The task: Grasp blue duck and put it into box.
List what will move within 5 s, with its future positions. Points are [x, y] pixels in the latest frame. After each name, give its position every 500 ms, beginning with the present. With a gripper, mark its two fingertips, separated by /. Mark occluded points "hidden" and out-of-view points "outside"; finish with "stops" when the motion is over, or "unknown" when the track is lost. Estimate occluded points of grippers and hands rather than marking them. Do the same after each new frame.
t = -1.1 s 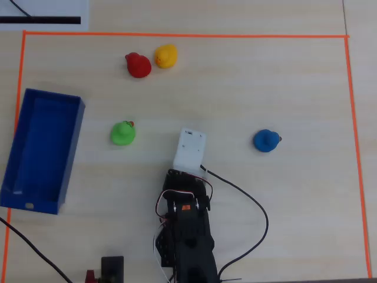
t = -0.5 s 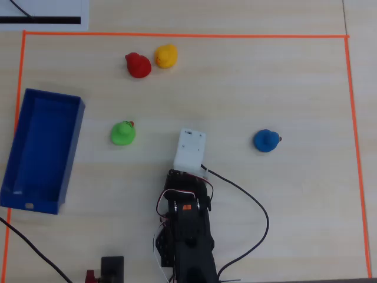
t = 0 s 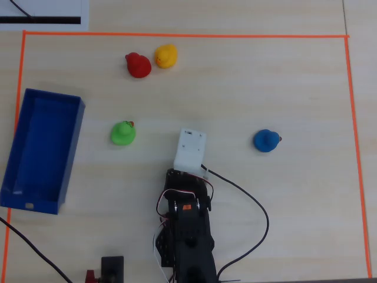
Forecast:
blue duck: [267, 140] [267, 140] [267, 140] [267, 140] [266, 131] [266, 119] [265, 107] [130, 98] hidden hidden hidden
black robot gripper: [180, 175]/[187, 176] [238, 140]/[251, 159] [296, 105]/[315, 143] [274, 118]/[289, 149] [266, 115]/[280, 140] [262, 109]/[276, 127] [257, 102]/[272, 114] [121, 93]/[138, 101] [24, 153]/[43, 152] [72, 149]/[91, 151] [121, 145]/[139, 149]

